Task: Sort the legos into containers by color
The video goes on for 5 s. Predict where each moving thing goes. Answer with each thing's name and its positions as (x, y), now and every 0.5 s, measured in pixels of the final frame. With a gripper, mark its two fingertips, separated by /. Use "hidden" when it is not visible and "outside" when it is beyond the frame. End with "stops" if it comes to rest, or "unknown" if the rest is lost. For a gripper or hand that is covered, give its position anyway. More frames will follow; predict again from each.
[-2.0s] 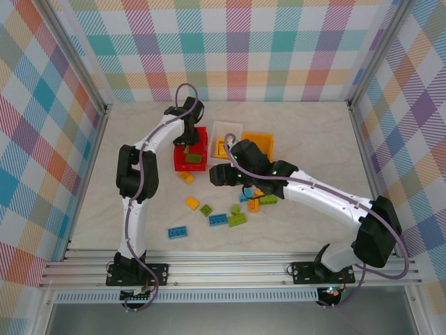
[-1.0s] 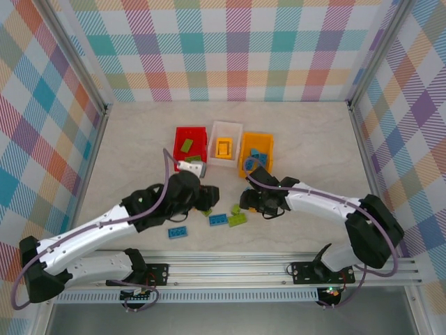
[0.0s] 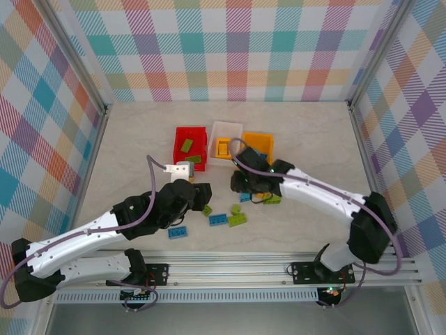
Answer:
robot's left gripper: (197, 186)/(208, 186) (199, 177)/(211, 177) (202, 176)/(215, 176) (187, 185)/(200, 184) (176, 196)/(188, 195) (174, 197)/(186, 193) (214, 207)/(226, 209) (273, 198)/(282, 207) (278, 191)/(285, 202) (278, 195)/(282, 202) (277, 196)/(282, 204)
robot's right gripper: (236, 184)/(243, 185) (221, 137)/(227, 138) (215, 136)/(227, 138) (227, 131)/(241, 132) (240, 186)/(254, 183) (232, 206)/(246, 200) (269, 198)/(285, 197) (298, 187)/(315, 189) stops

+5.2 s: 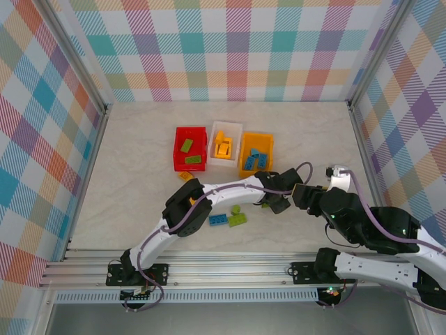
long green brick: (269, 203) (265, 211) hidden hidden hidden hidden hidden hidden (194, 148) stops
robot's left gripper: (275, 196)/(281, 205) (270, 203)/(276, 210) (264, 202)/(273, 211) (257, 213)/(263, 220) (248, 200)/(253, 204) (188, 145)/(194, 145) (190, 147)/(195, 146) (188, 145)/(197, 144) (158, 149)/(169, 145) (113, 182)/(123, 175) (114, 181)/(125, 174)
robot's right gripper: (296, 185)/(315, 187) (296, 185)/(315, 187) (297, 185)/(315, 187) (296, 185)/(314, 186) (292, 186)/(310, 186) (224, 191)/(242, 184) (215, 180)/(232, 176) (217, 185)/(233, 181) (188, 240)/(197, 219) (176, 241)/(182, 219) (178, 231)/(181, 224)

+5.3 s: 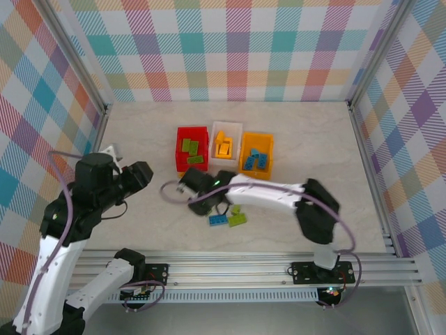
robot's left gripper: (139, 173)/(150, 168) (212, 183)/(222, 181) (226, 184)/(236, 183) (196, 180)/(209, 178) (182, 187)/(197, 182) (181, 182)/(196, 176) (182, 180)/(192, 176) (174, 187)/(181, 184) (215, 146)/(222, 145) (224, 142)/(235, 141) (217, 136)/(229, 134)
robot's right gripper: (196, 207)/(201, 201) (246, 154)/(253, 153) (254, 148)/(268, 148) (246, 134)/(261, 133) (223, 204)/(236, 196) (219, 202)/(233, 194) (219, 202)/(233, 194) (219, 201)/(232, 193) (241, 160)/(257, 161) (243, 160)/(259, 163) (246, 166)/(263, 168)

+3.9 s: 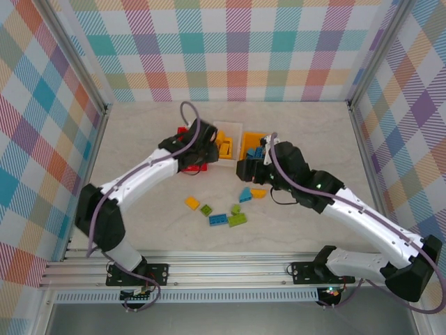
small rounded green brick: (236, 209) (236, 209) (236, 209) (236, 209) hidden hidden hidden hidden (201, 147) hidden hidden
robot's left gripper: (205, 154)/(213, 153) (227, 141)/(235, 140) (220, 140)/(231, 138) (206, 160)/(219, 160) (221, 210)/(233, 217) (230, 206)/(242, 212) (233, 204)/(238, 206) (189, 147)/(194, 146) (195, 142)/(203, 140) (186, 139)/(197, 136) (194, 191)/(207, 192)
robot's right gripper: (238, 166)/(254, 165) (243, 159)/(259, 162) (244, 165)/(260, 167) (251, 174)/(267, 174) (262, 210)/(278, 210) (262, 209)/(278, 211) (261, 208)/(277, 210) (231, 197)/(246, 194) (208, 183)/(223, 177) (219, 191)/(235, 186) (241, 200)/(262, 202)

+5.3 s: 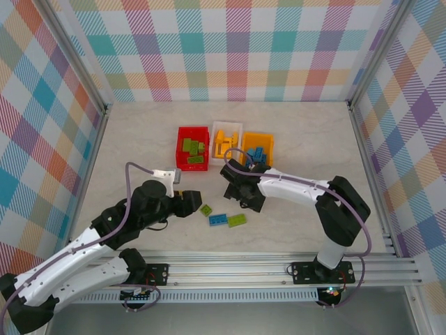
blue sloped brick: hidden (244, 195) hidden hidden hidden (250, 145) stops
orange curved brick: hidden (259, 193) hidden hidden (283, 180) (283, 180) (284, 181) (285, 179) (287, 178) hidden hidden
robot's left gripper: (189, 193)/(201, 194) (188, 193)/(200, 194) (189, 194)/(201, 195) (205, 184)/(218, 185) (234, 181)/(247, 183) (262, 191)/(276, 190) (238, 189)/(252, 186) (238, 189)/(252, 186) (238, 189)/(252, 186) (203, 165)/(218, 161) (179, 171)/(194, 166)
robot's right gripper: (233, 195)/(252, 204) (237, 193)/(251, 202) (235, 195)/(243, 198) (250, 159)/(257, 162) (247, 145)/(261, 148) (282, 136)/(300, 140) (282, 182)/(299, 184) (281, 180)/(293, 180) (286, 178)/(291, 178) (251, 155)/(256, 155) (225, 141)/(230, 142)

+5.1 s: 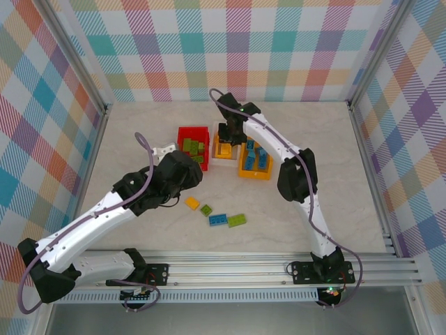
orange rectangular brick: (218, 140) hidden hidden (226, 135) stops
green rectangular brick: (237, 220) (237, 220) hidden hidden hidden hidden hidden (196, 146) stops
robot's left gripper: (180, 174)/(195, 169) (199, 189)/(214, 190) (230, 214)/(239, 227) (234, 215)/(240, 226) (236, 209)/(240, 215) (194, 149)/(201, 150) (187, 143)/(197, 142) (187, 137)/(201, 135) (176, 172)/(189, 167) (157, 209)/(170, 201) (173, 200)/(184, 192)
robot's right gripper: (225, 140)/(232, 141) (224, 138)/(236, 138) (273, 194)/(290, 193) (273, 206)/(287, 204) (268, 206)/(282, 205) (223, 191)/(238, 185) (198, 182)/(215, 176) (215, 202)/(233, 190) (221, 230)/(231, 208) (217, 226)/(220, 214) (230, 216)/(234, 209)

